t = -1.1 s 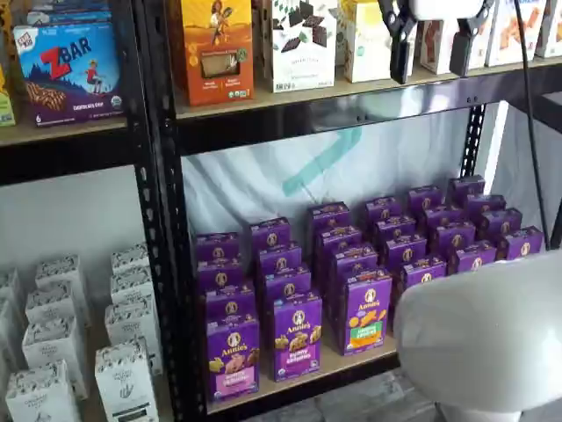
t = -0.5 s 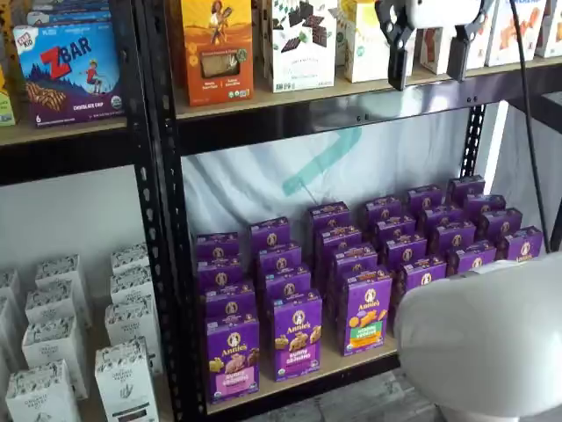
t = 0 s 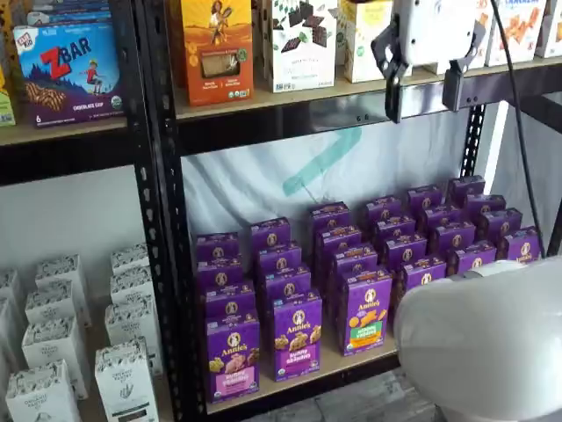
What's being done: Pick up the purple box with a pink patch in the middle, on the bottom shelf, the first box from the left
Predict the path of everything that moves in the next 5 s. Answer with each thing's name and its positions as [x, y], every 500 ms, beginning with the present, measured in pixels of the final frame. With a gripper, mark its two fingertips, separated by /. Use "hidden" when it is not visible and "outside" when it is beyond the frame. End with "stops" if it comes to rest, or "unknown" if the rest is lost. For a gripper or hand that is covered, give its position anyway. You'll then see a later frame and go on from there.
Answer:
white gripper with black fingers: [394, 120]/[451, 110] [384, 159]/[438, 149] [368, 195]/[421, 187] [353, 231]/[404, 222] [338, 266]/[386, 258] [329, 301]/[375, 292] [318, 322]/[364, 312] [306, 333]/[350, 324] [286, 336]/[331, 327] [272, 343]/[316, 333] [262, 342]/[304, 333]

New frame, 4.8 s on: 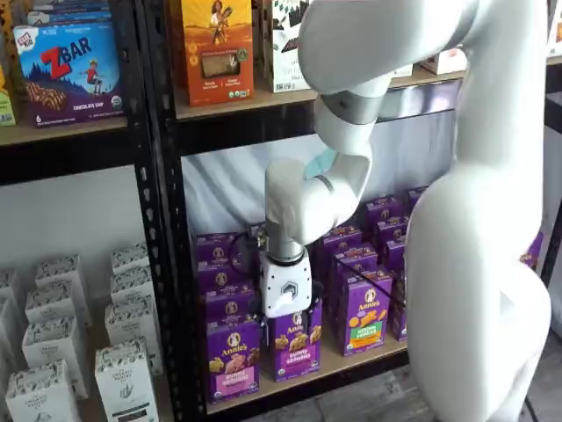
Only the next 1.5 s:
white gripper with black fingers: [266, 345]/[308, 335] [256, 338]/[297, 330] [248, 328]/[286, 320] [244, 319]/[281, 311]

